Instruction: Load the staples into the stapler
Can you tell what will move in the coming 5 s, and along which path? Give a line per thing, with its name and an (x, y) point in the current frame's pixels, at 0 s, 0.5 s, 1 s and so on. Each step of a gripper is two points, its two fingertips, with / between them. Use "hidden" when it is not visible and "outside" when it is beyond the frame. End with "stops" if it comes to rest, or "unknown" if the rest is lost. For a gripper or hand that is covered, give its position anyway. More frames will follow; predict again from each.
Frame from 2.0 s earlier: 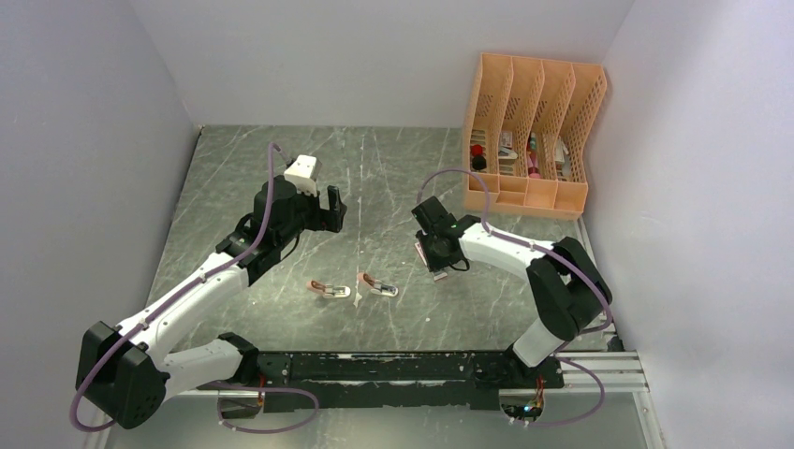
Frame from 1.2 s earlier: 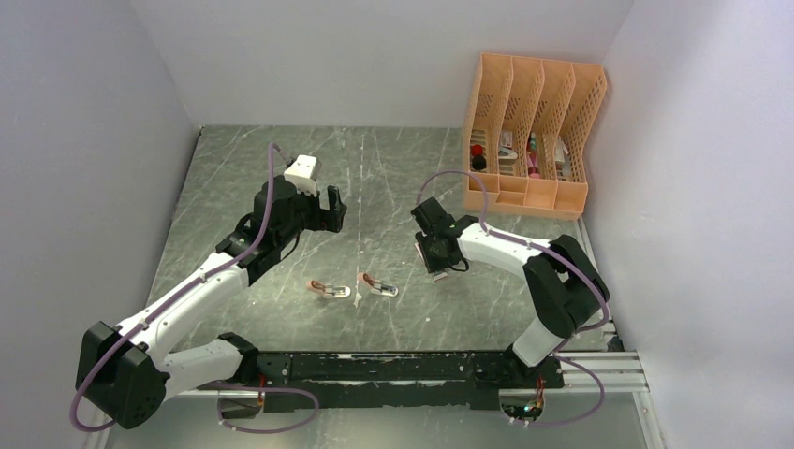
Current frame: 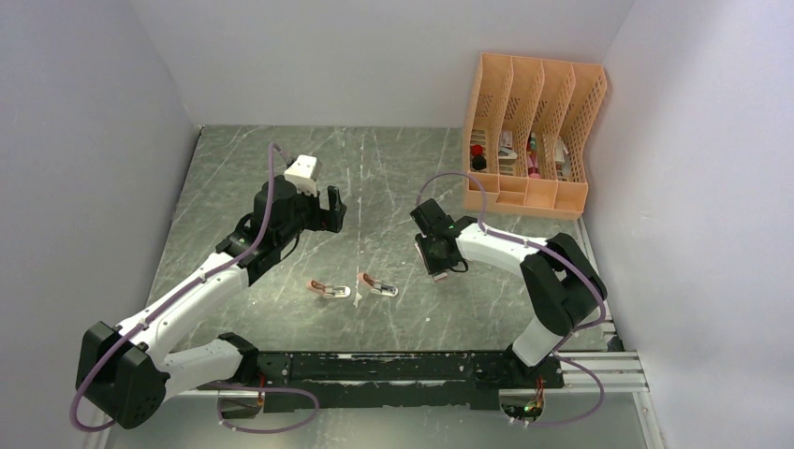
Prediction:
robot's left gripper: (310, 198)/(344, 206) (310, 198)/(344, 206) (310, 198)/(344, 206) (308, 202)/(342, 209) (306, 201)/(340, 208) (306, 201)/(340, 208) (306, 201)/(340, 207) (305, 202)/(339, 208) (303, 202)/(338, 208) (300, 189)/(333, 194) (280, 181)/(314, 186)
robot's right gripper: (432, 270)/(440, 268) (432, 265)/(440, 263) (431, 265)/(439, 263) (407, 270)/(415, 268) (404, 283)/(412, 281) (411, 290)/(419, 289) (408, 289)/(418, 289) (402, 283)/(422, 279) (404, 259)/(422, 248) (407, 262)/(418, 243) (417, 293)/(419, 272)

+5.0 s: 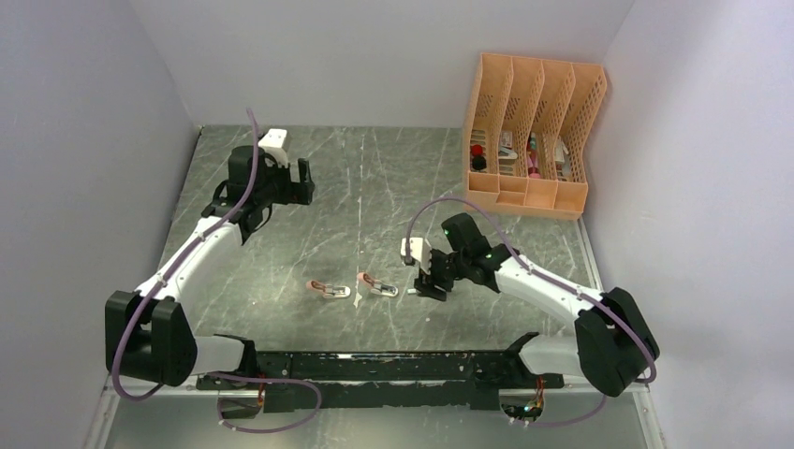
small strip of staples: (412, 291) (412, 291) (412, 291) (412, 291) (412, 291) (412, 291) (410, 291) (402, 290) (393, 288) (385, 285) (383, 286)
robot's right gripper: (417, 294)/(419, 273) (422, 297)/(421, 278) (417, 295)/(416, 280) (413, 297)/(412, 284) (412, 297)/(411, 287) (411, 296)/(410, 289) (411, 293)/(410, 288) (413, 288)/(412, 284) (403, 282)/(404, 278) (390, 286)/(391, 282) (389, 286)/(390, 282)

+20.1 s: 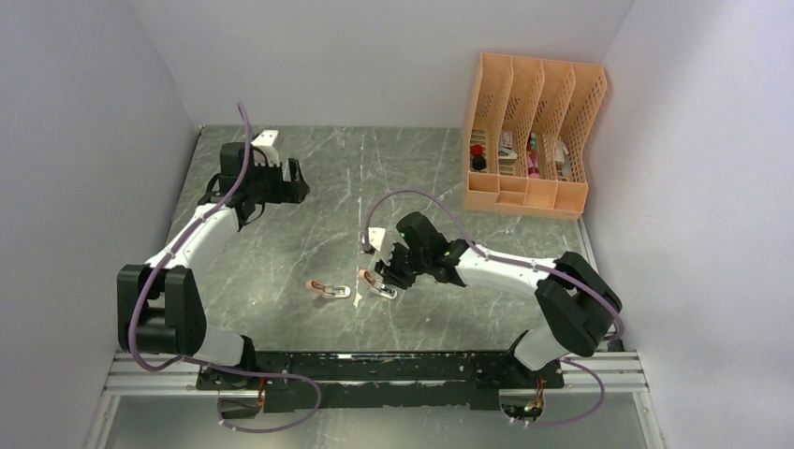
pink and white stapler: (378, 284) (378, 285) (377, 286) (376, 276) (375, 266) (373, 250) (375, 244) (382, 243) (377, 250) (375, 259) (375, 270)
small strip of staples: (385, 289) hidden hidden hidden hidden hidden hidden hidden (355, 330) stops
robot's left gripper: (280, 186)/(309, 189) (274, 172)/(302, 174) (273, 175)/(302, 177) (273, 175)/(302, 178) (274, 175)/(302, 178) (274, 176)/(302, 178) (276, 178)/(303, 180) (277, 180)/(304, 181) stops
robot's right gripper: (383, 281)/(386, 272) (364, 287)/(371, 264) (359, 285)/(366, 264) (366, 287)/(370, 275) (372, 286)/(375, 279) (362, 248)/(367, 242) (366, 242)/(370, 235) (371, 244)/(376, 237) (361, 258)/(366, 250) (356, 241)/(361, 234) (372, 276)/(374, 268)

